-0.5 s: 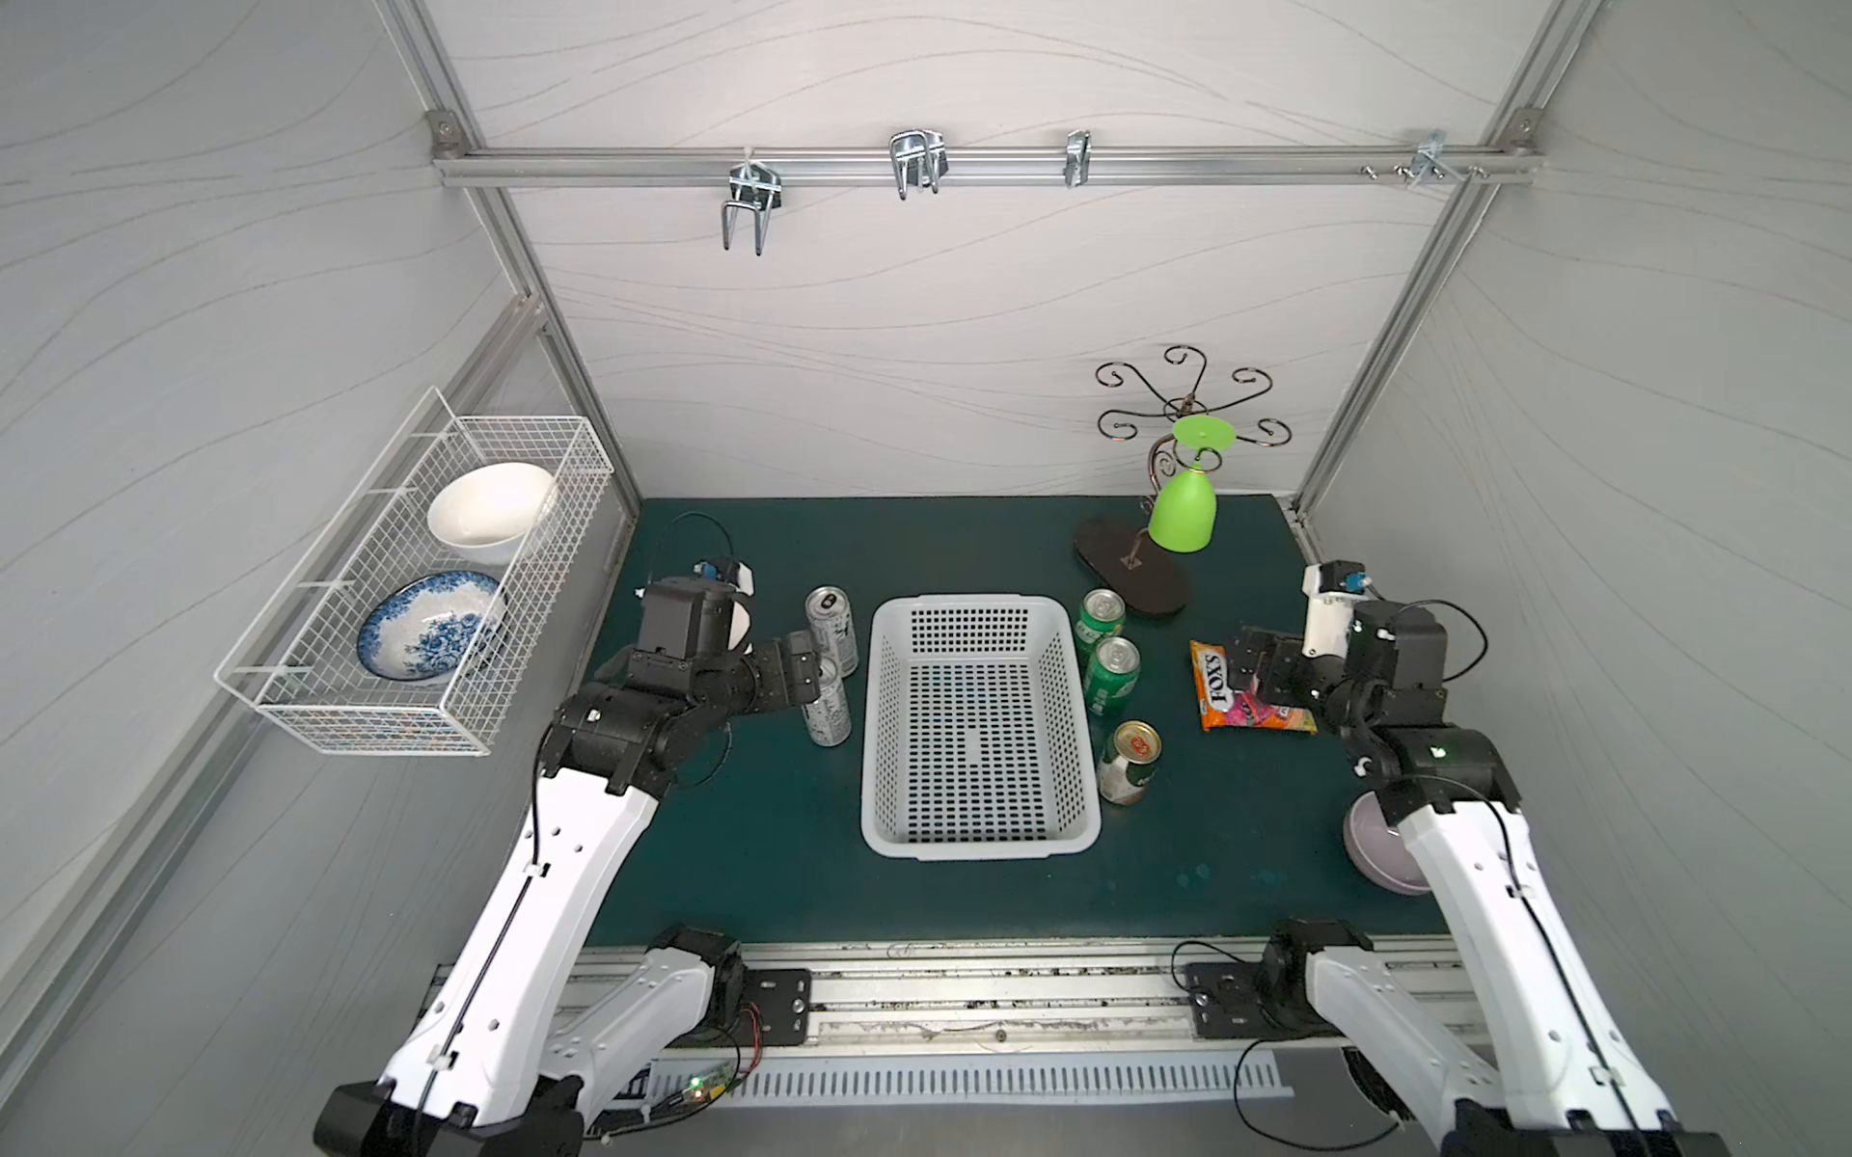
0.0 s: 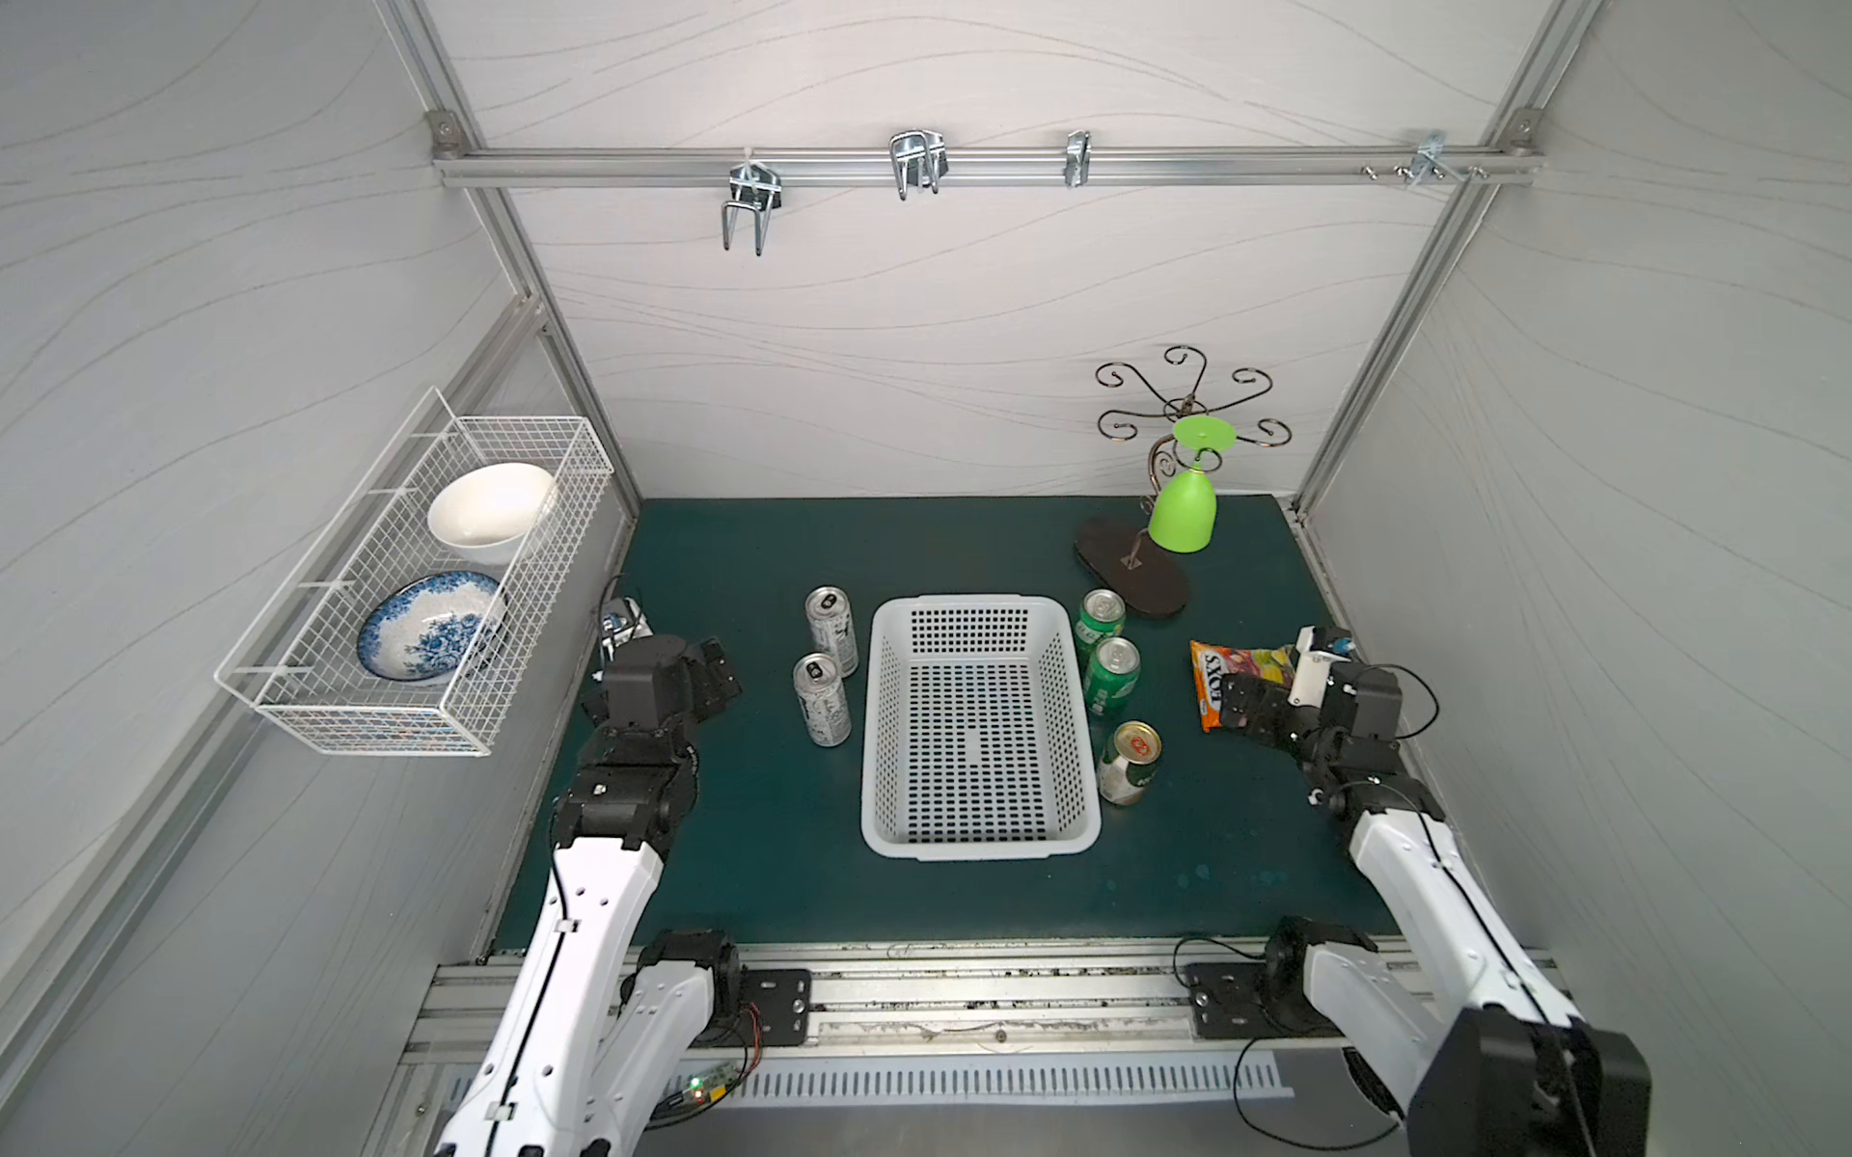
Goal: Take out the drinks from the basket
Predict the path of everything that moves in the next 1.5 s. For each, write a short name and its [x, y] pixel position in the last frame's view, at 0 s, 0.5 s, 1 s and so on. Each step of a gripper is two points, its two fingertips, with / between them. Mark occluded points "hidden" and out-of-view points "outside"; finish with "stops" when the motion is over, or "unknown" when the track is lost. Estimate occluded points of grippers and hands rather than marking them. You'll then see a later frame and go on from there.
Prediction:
left gripper: [732, 694]/[721, 651] [732, 711]/[715, 674] [744, 709]/[727, 674] [772, 723]/[759, 688]
right gripper: [1227, 680]/[1221, 720] [1201, 674]/[1194, 711] [1170, 662]/[1168, 697] [1163, 657]/[1163, 692]

